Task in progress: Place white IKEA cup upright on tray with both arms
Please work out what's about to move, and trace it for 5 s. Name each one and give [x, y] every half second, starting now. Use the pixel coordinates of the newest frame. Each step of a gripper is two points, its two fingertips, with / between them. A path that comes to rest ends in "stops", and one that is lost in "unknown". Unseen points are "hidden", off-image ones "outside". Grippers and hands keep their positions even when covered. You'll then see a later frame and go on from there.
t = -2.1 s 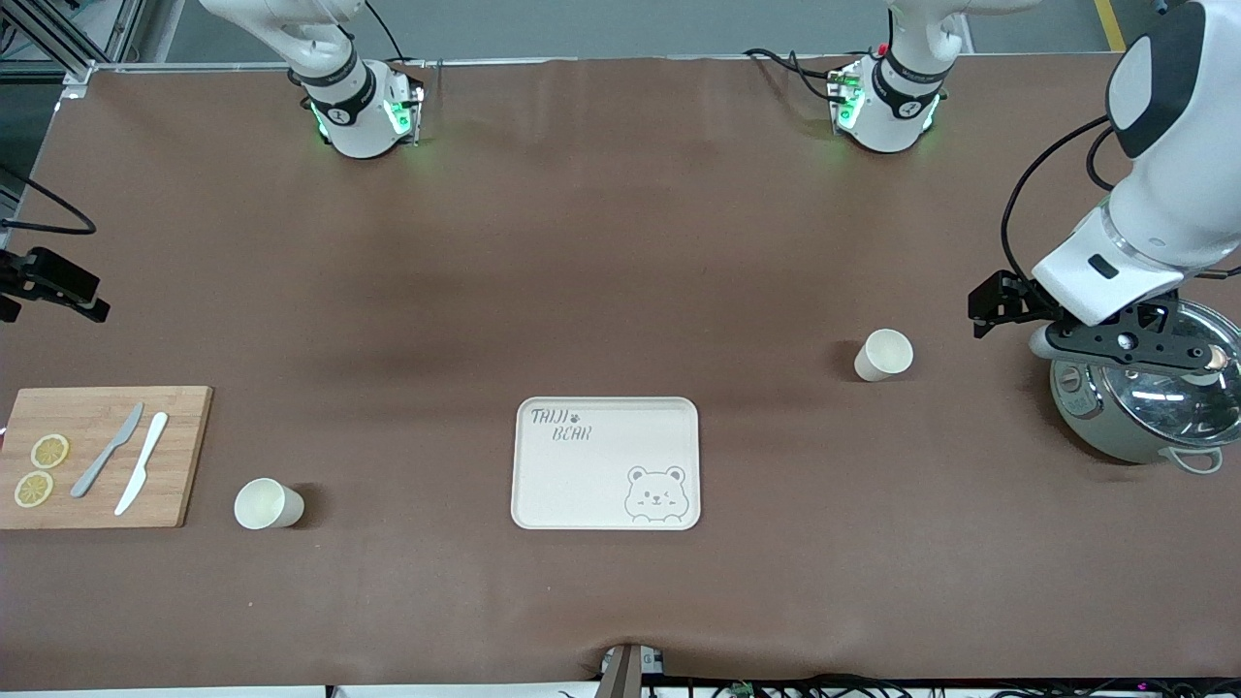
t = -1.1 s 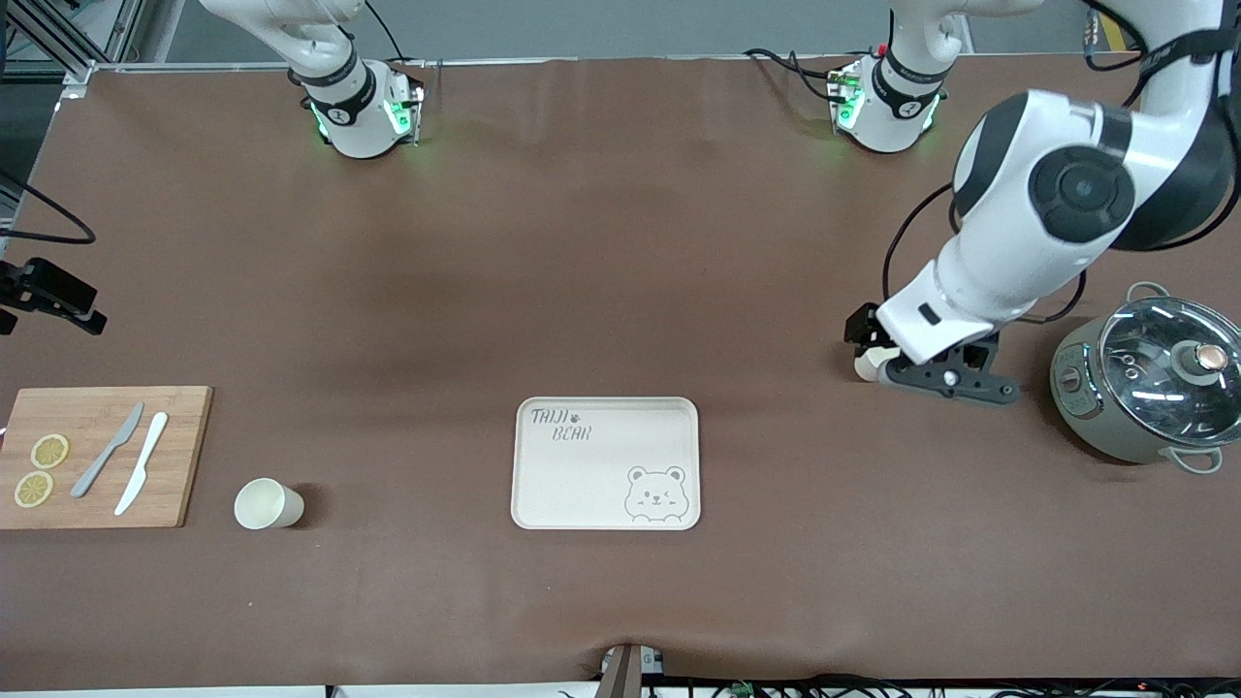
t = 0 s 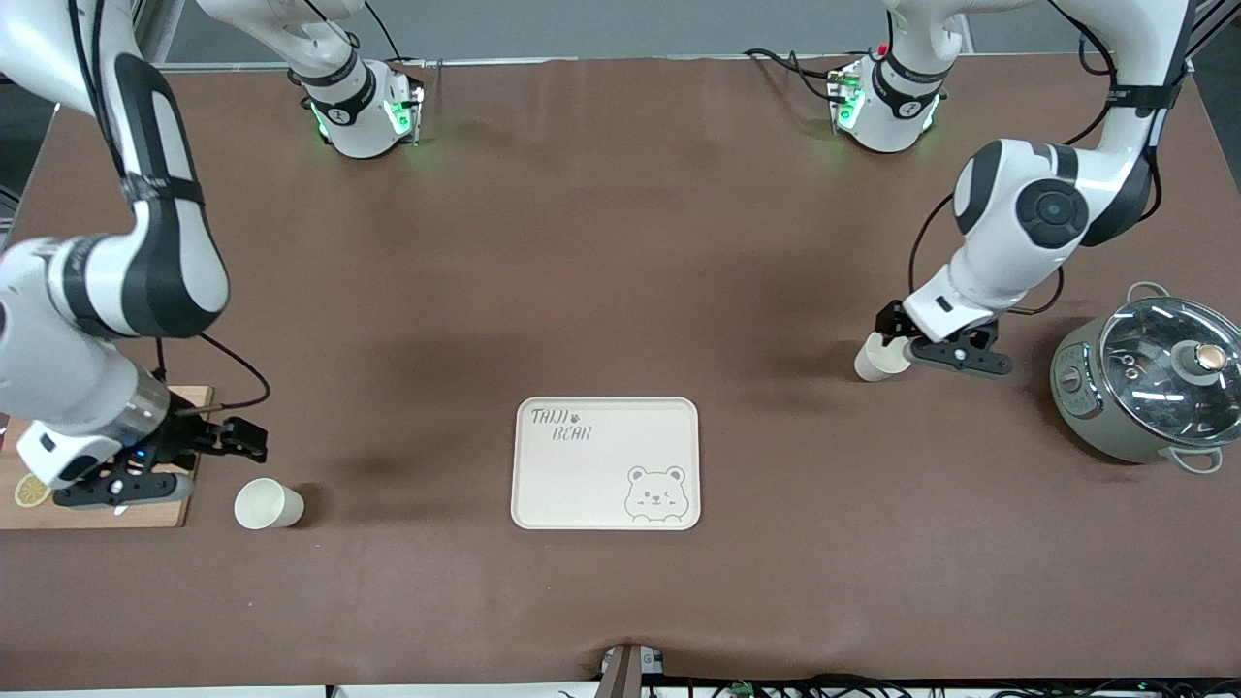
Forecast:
white cup: [268, 504] [268, 504] [268, 504] [268, 505] [272, 510] [275, 516] [323, 520] [382, 512] [452, 482] [521, 459] [541, 458]
white cup: [884, 355] [884, 355] [884, 355] [883, 357] [877, 370] [871, 383] [778, 416] [708, 443] [669, 452] [647, 454] [646, 454]
robot's left gripper: [885, 342]/[943, 353] [912, 341]/[967, 352] [899, 355]/[952, 367] [889, 362]/[942, 374] [892, 371]/[915, 376] [887, 393]/[889, 393] [791, 415]/[793, 415] [720, 445]/[722, 445] [688, 455]/[690, 455] [665, 455]/[667, 455] [664, 457]/[666, 457]
robot's right gripper: [194, 462]/[260, 455] [237, 501]/[297, 496] [261, 509]/[316, 504] [274, 505]/[322, 499] [295, 505]/[301, 504] [290, 515]/[293, 514] [329, 528]/[332, 528] [396, 514]/[398, 514] [469, 483]/[471, 483] [534, 458]/[537, 458] [557, 457]/[560, 458]

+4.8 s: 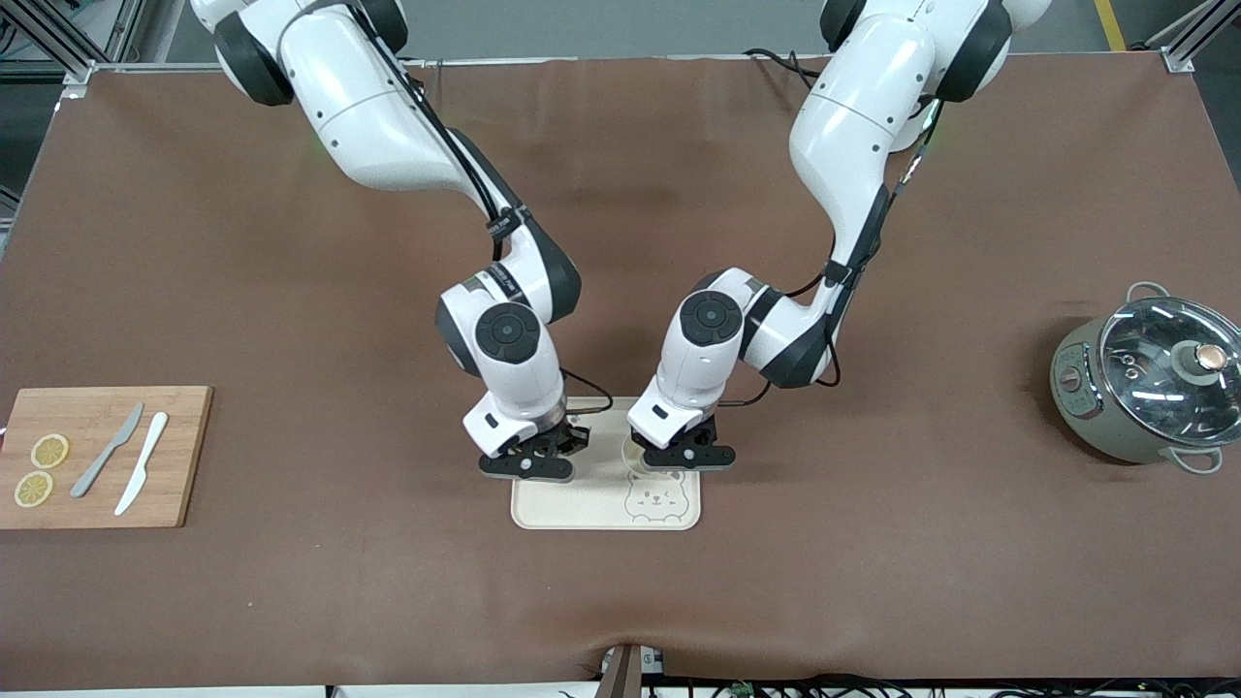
robot's left gripper: [664, 456]/[666, 456] [665, 457]/[667, 456] [658, 457]/[673, 457] [642, 460]/[696, 456] [679, 460]/[741, 453] [857, 447]/[930, 453] [931, 415]/[1003, 427] [1007, 317]/[1086, 327] [1082, 262]/[1171, 271] [1064, 251]/[1151, 265] [1033, 235]/[1120, 254]
robot's right gripper: [552, 457]/[554, 457] [557, 459]/[562, 459] [540, 458]/[577, 460] [525, 465]/[568, 470] [439, 483]/[494, 495] [319, 496]/[383, 510] [182, 476]/[251, 486] [97, 430]/[171, 438] [34, 355]/[114, 363] [47, 330]/[127, 332] [30, 333]/[109, 336]

